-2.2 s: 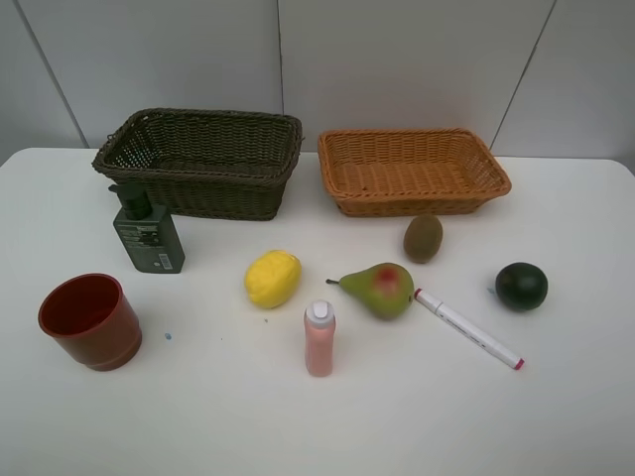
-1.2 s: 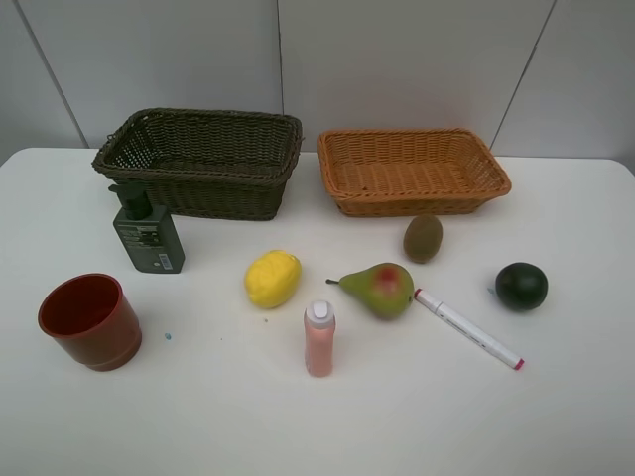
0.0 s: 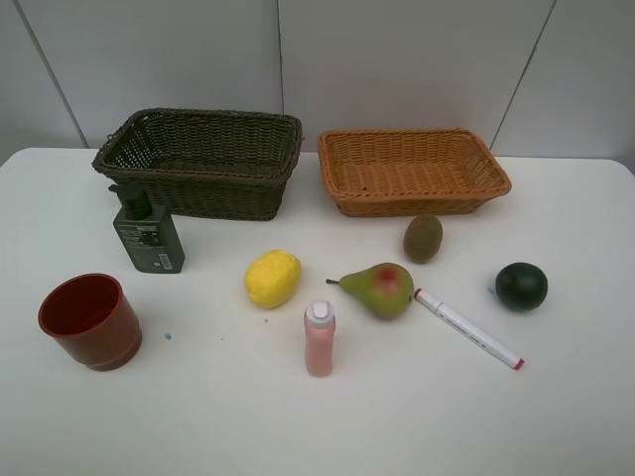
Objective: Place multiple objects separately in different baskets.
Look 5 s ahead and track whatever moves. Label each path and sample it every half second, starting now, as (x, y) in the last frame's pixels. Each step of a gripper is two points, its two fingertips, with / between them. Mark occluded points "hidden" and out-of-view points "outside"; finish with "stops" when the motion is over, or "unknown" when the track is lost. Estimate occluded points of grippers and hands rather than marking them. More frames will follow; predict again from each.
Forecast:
black robot gripper: outside outside outside outside outside outside outside outside (569, 210)/(633, 212) (531, 243)/(603, 245) (494, 276)/(564, 279)

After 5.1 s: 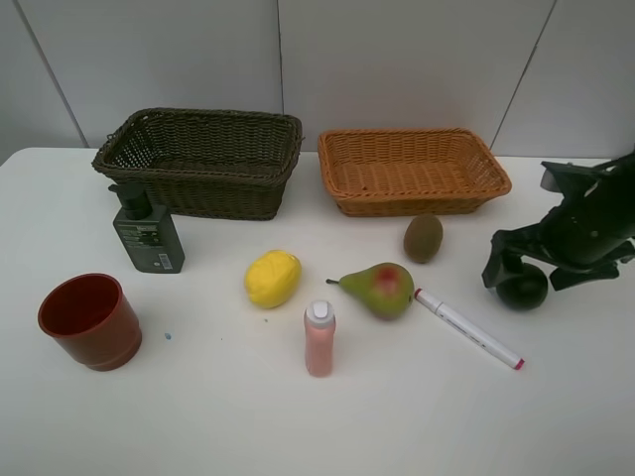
dark green round fruit: (521, 287) (521, 287) (521, 287) (519, 287) (523, 256) (513, 169) (494, 123) (463, 156) (462, 169) (458, 172) (456, 172)
black robot gripper: (486, 284)/(555, 287) (483, 287)/(550, 290) (480, 297)/(546, 299) (489, 299)/(539, 301) (492, 267)/(542, 271) (483, 181)/(532, 183) (466, 134)/(513, 136) (440, 166)/(480, 168) (440, 178)/(478, 180) (434, 178)/(485, 179) (426, 171)/(487, 175)

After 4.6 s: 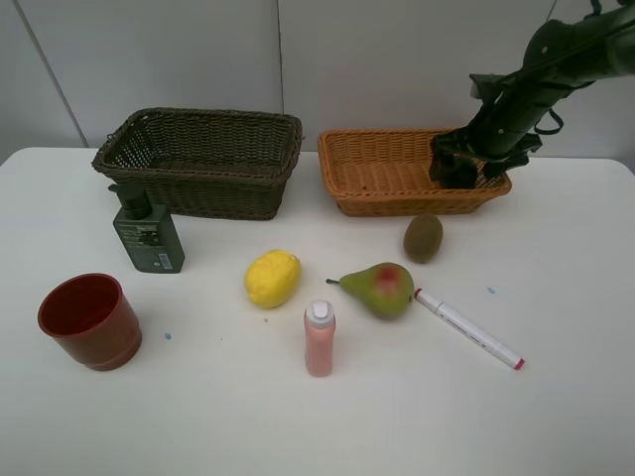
brown kiwi: (423, 238) (423, 238) (423, 238) (423, 238) (423, 238) (423, 238) (423, 238) (424, 239) (429, 244) (431, 200) (432, 152)
black robot gripper: (433, 178)/(487, 178) (424, 169)/(487, 174) (416, 161)/(486, 170) (408, 153)/(485, 167) (392, 199)/(463, 219) (387, 227)/(453, 245) (389, 239)/(452, 254) (399, 245)/(444, 256) (405, 251)/(445, 260) (407, 208)/(448, 214) (408, 160)/(450, 164)

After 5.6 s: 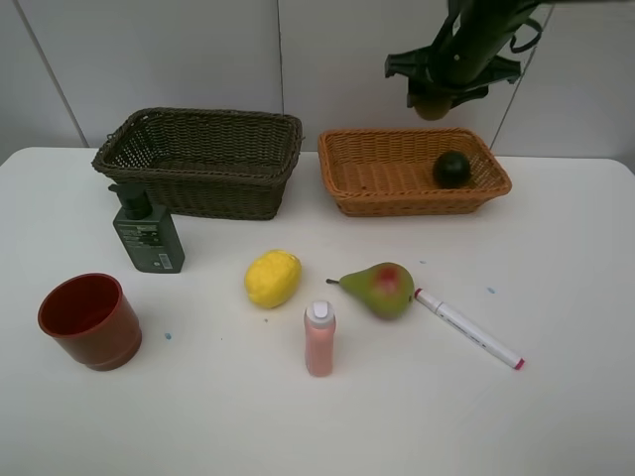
brown kiwi: (433, 98) (422, 124) (409, 149) (385, 176) (364, 170) stops
black robot gripper: (410, 106)/(452, 107) (402, 132)/(442, 133) (389, 143)/(442, 142) (387, 141)/(449, 139) (404, 122)/(476, 119) (421, 152)/(490, 138) (449, 258)/(496, 238) (462, 321)/(496, 303) (458, 340)/(489, 324) (450, 352)/(478, 336) (449, 352)/(471, 339)

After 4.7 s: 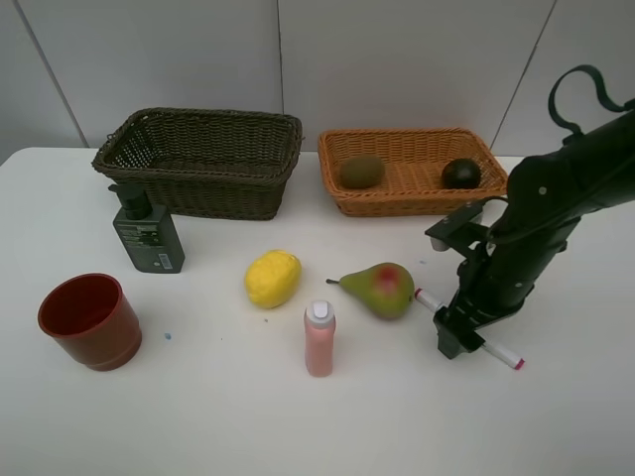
white marker with pink ends: (469, 329) (469, 330) (466, 332) (467, 327) (484, 308) (492, 233) (456, 147) (390, 99) (314, 95) (263, 103) (238, 121)
black robot gripper: (447, 356)/(474, 340) (450, 350)/(469, 338) (453, 341)/(462, 335) (454, 337)/(463, 331) (470, 318)/(479, 312) (481, 242)/(490, 236) (445, 154)/(454, 148) (380, 105)/(389, 99) (305, 102)/(314, 96) (255, 113)/(264, 107) (230, 132)/(240, 126)

